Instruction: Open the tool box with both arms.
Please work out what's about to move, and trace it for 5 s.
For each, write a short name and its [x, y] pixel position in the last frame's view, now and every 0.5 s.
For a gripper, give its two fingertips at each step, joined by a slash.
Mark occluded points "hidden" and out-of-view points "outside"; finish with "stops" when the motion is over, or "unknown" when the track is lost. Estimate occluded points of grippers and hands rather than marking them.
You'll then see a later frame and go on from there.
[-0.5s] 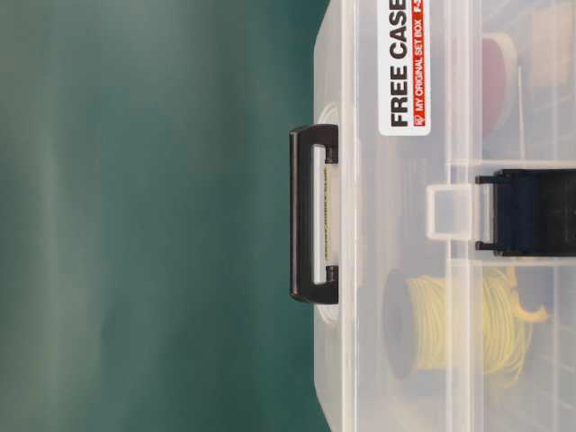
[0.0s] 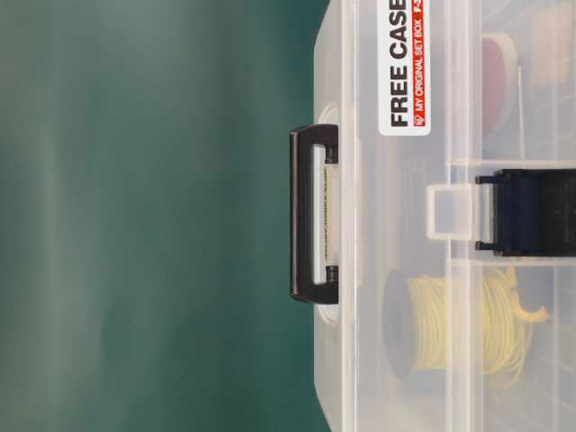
clear plastic toolbox lid: [389, 214] [389, 214] [389, 214] [389, 214] [389, 214] [332, 214] [319, 214] [306, 214] [293, 213] [279, 212] [285, 216]
left gripper: outside outside outside outside outside outside outside outside outside [260, 406]/[85, 430] [267, 394]/[97, 430]
right gripper: outside outside outside outside outside outside outside outside outside [260, 38]/[70, 0] [265, 41]/[87, 5]

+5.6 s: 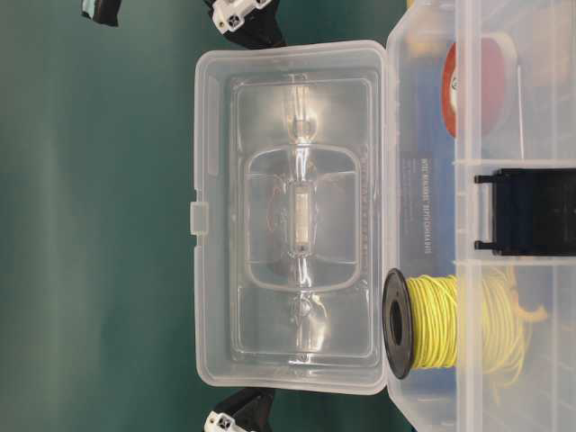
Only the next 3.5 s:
clear plastic toolbox lid: [292, 217] [305, 217] [315, 218] stops
right gripper: [287, 48]/[118, 26] [266, 24]/[105, 12] [249, 5]/[95, 0] outside outside outside outside outside

